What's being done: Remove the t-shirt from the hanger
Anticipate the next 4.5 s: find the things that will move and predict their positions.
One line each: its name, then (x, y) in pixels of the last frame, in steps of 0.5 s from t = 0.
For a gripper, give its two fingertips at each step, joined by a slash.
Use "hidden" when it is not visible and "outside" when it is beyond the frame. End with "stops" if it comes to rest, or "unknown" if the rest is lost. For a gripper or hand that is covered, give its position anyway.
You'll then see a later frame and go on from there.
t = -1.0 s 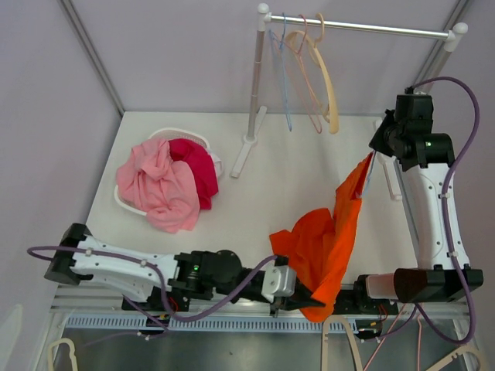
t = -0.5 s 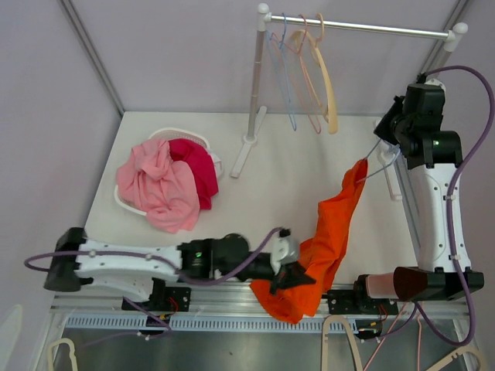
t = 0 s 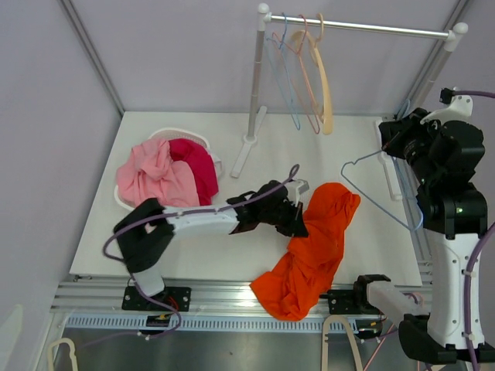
orange t-shirt: (309, 256) (235, 160) (170, 133) (167, 157) (166, 160) stops
light blue wire hanger: (387, 178) (371, 141) (358, 104) (349, 84) (343, 77) (338, 82) (333, 80) (335, 77) (337, 77) (331, 79)
robot's left gripper: (308, 235)/(308, 235) (211, 41)/(211, 41) (150, 73)/(150, 73) (174, 187)/(174, 187) (176, 192)/(177, 191) (168, 183)/(173, 172) (147, 165)/(160, 145) (132, 175)/(149, 152) (115, 193)/(138, 172) (141, 199)/(167, 194)
robot's right gripper: (382, 124)/(382, 124) (359, 95)/(359, 95) (354, 48)/(354, 48) (341, 30)/(341, 30) (334, 24)/(334, 24) (324, 42)/(331, 42) (332, 42)/(362, 44) (353, 75)/(386, 80) (351, 125)/(382, 130) (359, 170)/(389, 174)

